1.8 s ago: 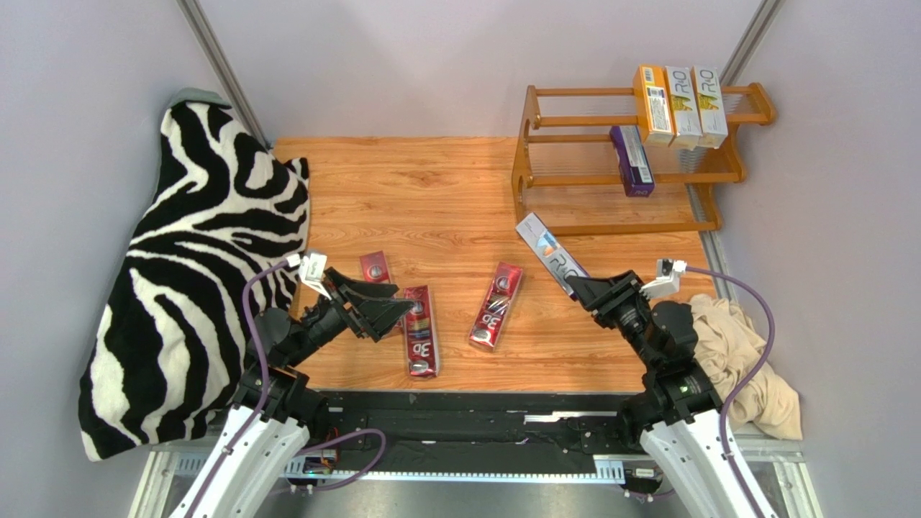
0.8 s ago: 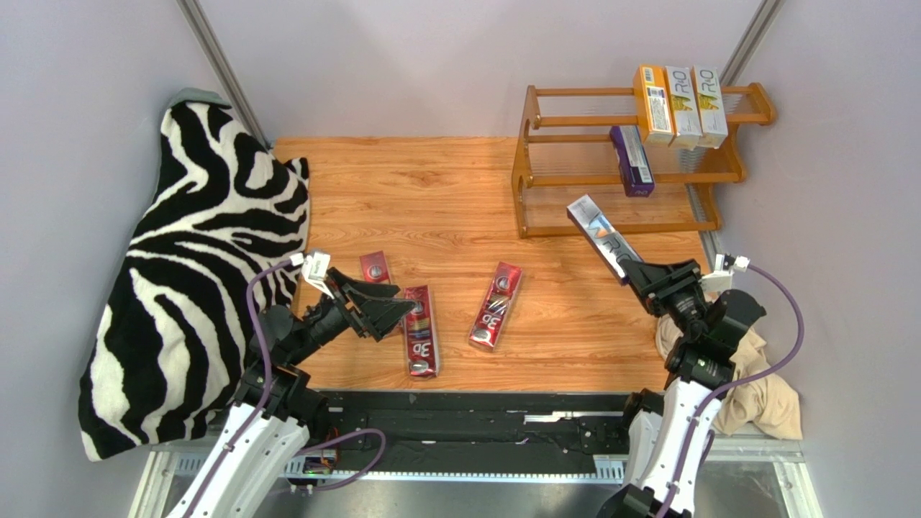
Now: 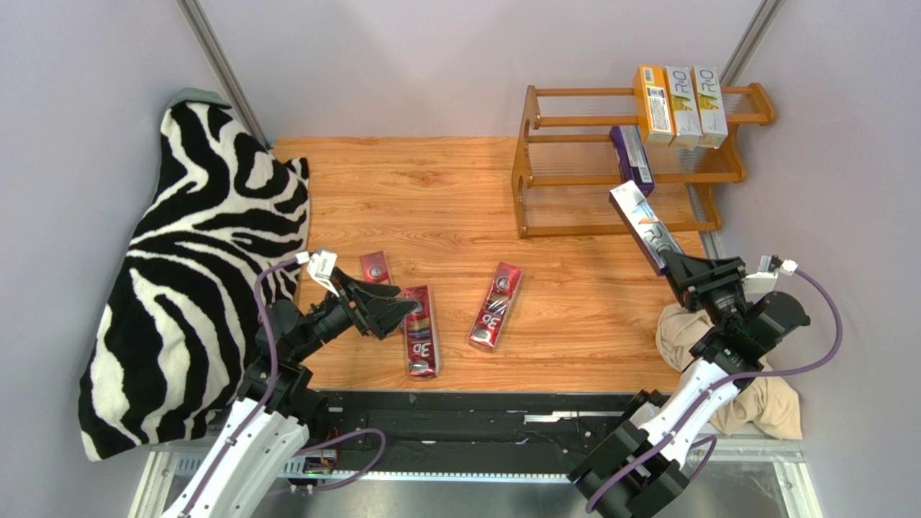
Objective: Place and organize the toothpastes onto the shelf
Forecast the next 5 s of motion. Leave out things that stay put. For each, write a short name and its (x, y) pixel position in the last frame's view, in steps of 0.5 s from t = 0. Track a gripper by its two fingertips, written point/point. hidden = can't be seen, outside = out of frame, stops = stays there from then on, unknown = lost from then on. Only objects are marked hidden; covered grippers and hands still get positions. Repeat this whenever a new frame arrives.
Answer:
silver and purple toothpaste box: (646, 227) (668, 220) (682, 209) (688, 222) (703, 220) (710, 211) (704, 196) (686, 188) (676, 177) (670, 172) (662, 168)
robot's right gripper: (666, 250)/(665, 258) (687, 242)/(685, 251) (702, 232)/(700, 242) (707, 240)/(705, 252) (722, 236)/(720, 248) (725, 226)/(722, 238) (719, 208)/(716, 221) (702, 199)/(699, 211) (692, 187)/(688, 198) (684, 182)/(680, 191) (673, 177)/(669, 186)

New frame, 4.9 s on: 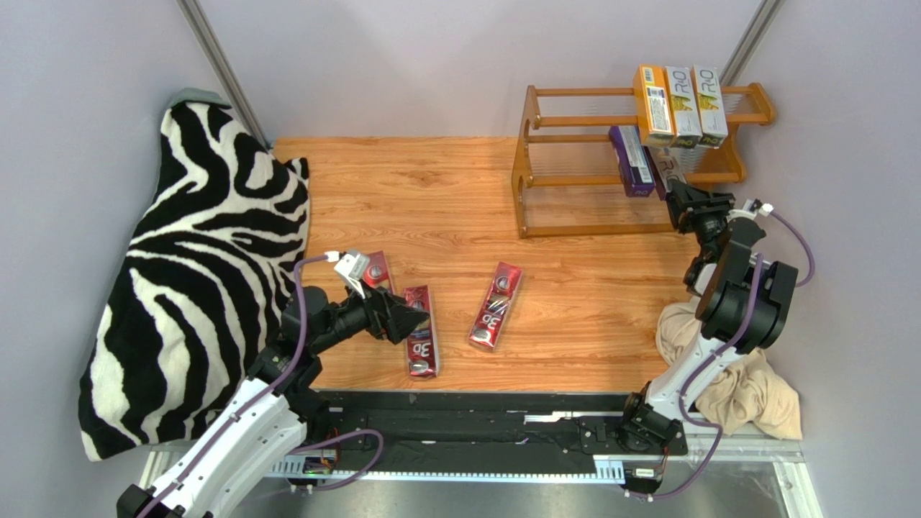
robot's left gripper: (405, 300)/(428, 312) (406, 300)/(428, 313) (405, 300)/(428, 313) (406, 303)/(428, 316) (408, 307)/(430, 321) (405, 311)/(428, 324) (410, 314)/(439, 326) (457, 290)/(492, 305) (484, 281)/(517, 297) stops
robot's right gripper: (676, 179)/(672, 188) (668, 175)/(663, 185) (659, 170)/(651, 186) (659, 169)/(647, 193) (657, 181)/(642, 205) (648, 198)/(639, 221) (630, 250)/(645, 275) (617, 290)/(637, 317) (611, 296)/(631, 322) (607, 299)/(626, 325) (604, 299)/(622, 325)

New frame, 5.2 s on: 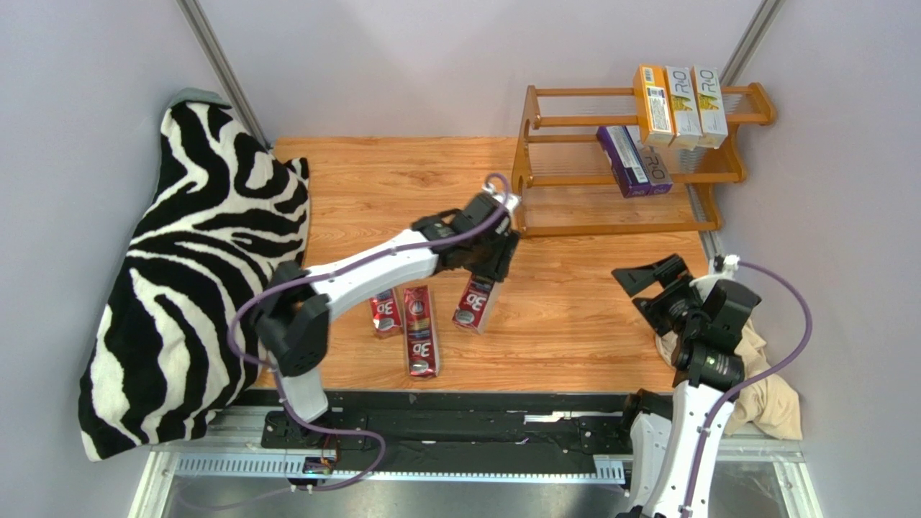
red toothpaste box: (482, 286) (463, 256) (464, 254) (470, 248) (471, 247) (472, 243) (475, 240) (486, 246) (489, 270) (485, 277) (478, 285)
robot's left gripper: (482, 262)/(505, 271) (454, 238)/(472, 232) (455, 240)/(468, 227) (463, 236)/(474, 221) (466, 236)/(477, 222) (469, 230)/(480, 217) (473, 227)/(484, 216) (465, 235)/(481, 226) (445, 261)/(460, 267) (461, 293)/(465, 296) (468, 289)/(468, 300)
robot's right gripper: (615, 271)/(634, 298) (583, 242)/(607, 261) (495, 289)/(528, 288) (462, 286)/(502, 279) (464, 278)/(495, 273) (465, 281)/(493, 276) (471, 280)/(490, 277) (487, 286)/(505, 283) (504, 293)/(520, 289) (510, 297)/(523, 294) (504, 309)/(515, 305)

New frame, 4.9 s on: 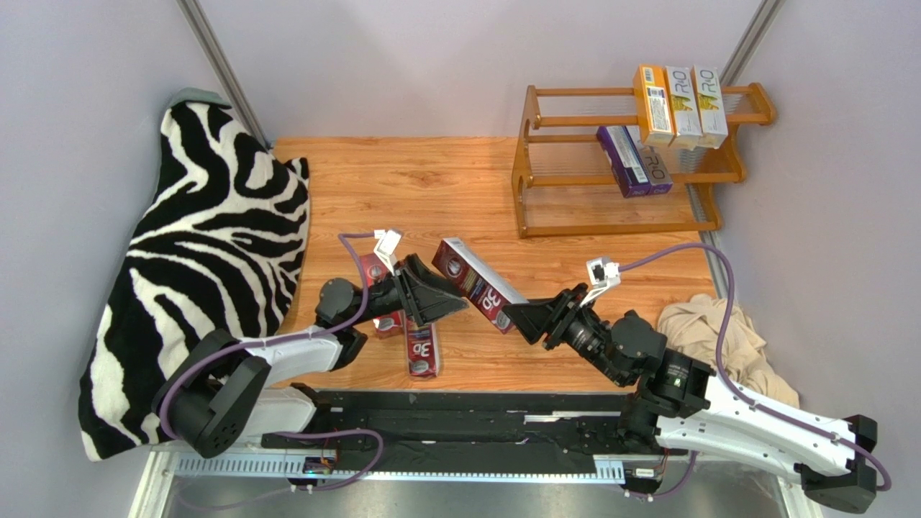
robot's left gripper: (467, 288)/(467, 300) (475, 283)/(476, 293) (457, 280)/(456, 287) (458, 273)/(458, 281) (469, 277)/(468, 283) (461, 274)/(461, 278) (462, 271)/(461, 274) (472, 276)/(472, 278) (478, 283)/(477, 285) (480, 286)/(480, 289) (482, 298)/(485, 303)
robot's right gripper: (506, 308)/(517, 304) (503, 309)/(512, 305) (504, 316)/(509, 312) (495, 322)/(500, 318) (498, 322)/(502, 319) (497, 326)/(504, 321) (485, 332)/(491, 329) (488, 329)/(493, 325) (501, 332)/(503, 329) stops

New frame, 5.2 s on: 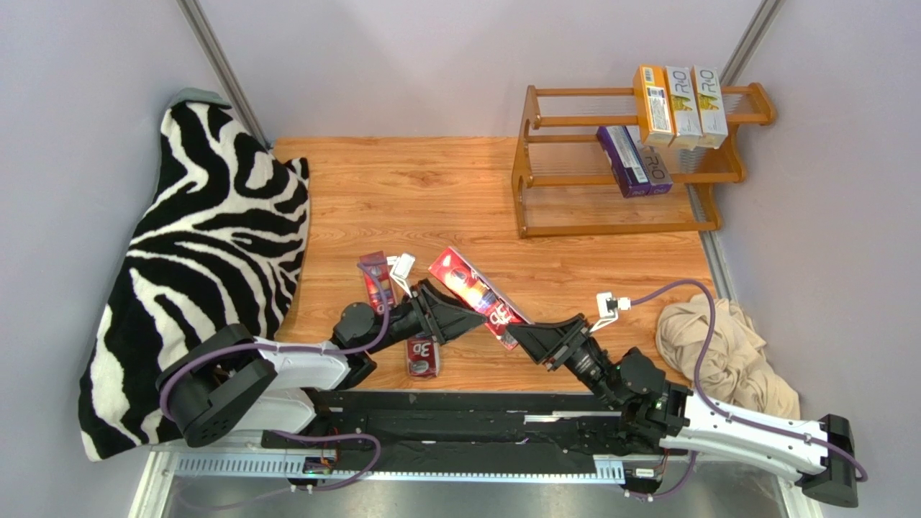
red toothpaste box: (479, 298) (501, 296) (481, 290) (479, 274) (512, 253) (538, 246) (553, 244) (572, 240) (588, 228) (594, 212) (594, 208)
robot's left gripper: (482, 308)/(486, 316) (443, 304)/(456, 327) (407, 304)/(434, 324) (403, 305)/(430, 325) stops
robot's right gripper: (509, 327)/(514, 326) (523, 324)/(531, 326) (508, 322)/(519, 323) (492, 286)/(498, 291) (536, 265)/(538, 273) (563, 262)/(564, 271) (573, 257)/(572, 267) (590, 252)/(588, 263) (605, 243)/(602, 254) (608, 225)/(605, 236) (606, 217)/(602, 228)

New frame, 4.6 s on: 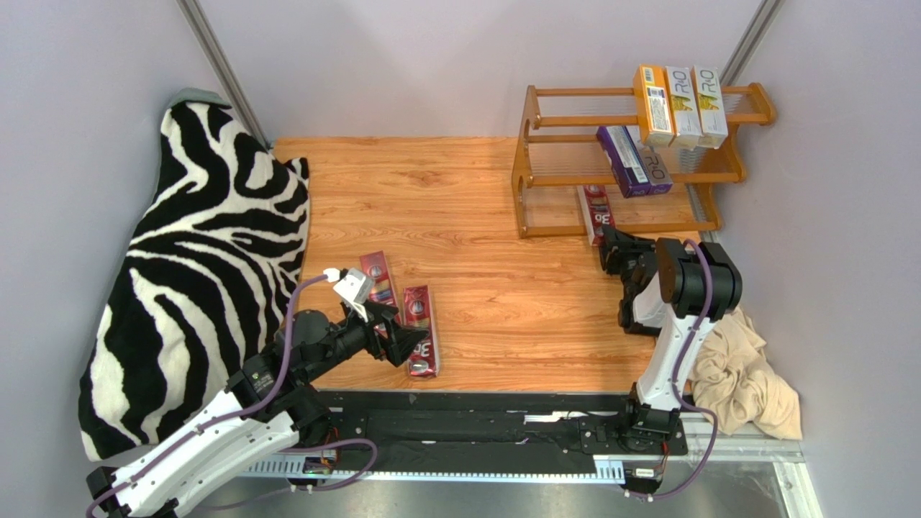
robot's left gripper: (399, 309)/(427, 329) (398, 308)/(427, 328) (398, 309)/(427, 329) (396, 309)/(425, 330) (396, 315)/(427, 329) (397, 324)/(434, 332) (400, 341)/(436, 347) (409, 350)/(444, 354) (413, 348)/(444, 352) (411, 348)/(440, 352) (406, 342)/(434, 346)
robot's right gripper: (608, 223)/(604, 234) (605, 217)/(602, 228) (603, 210)/(596, 233) (602, 224)/(595, 249) (592, 252)/(589, 278) (605, 243)/(616, 265) (600, 280)/(618, 303) (598, 286)/(616, 309) (595, 292)/(614, 315) (592, 294)/(611, 317) (583, 299)/(601, 319)

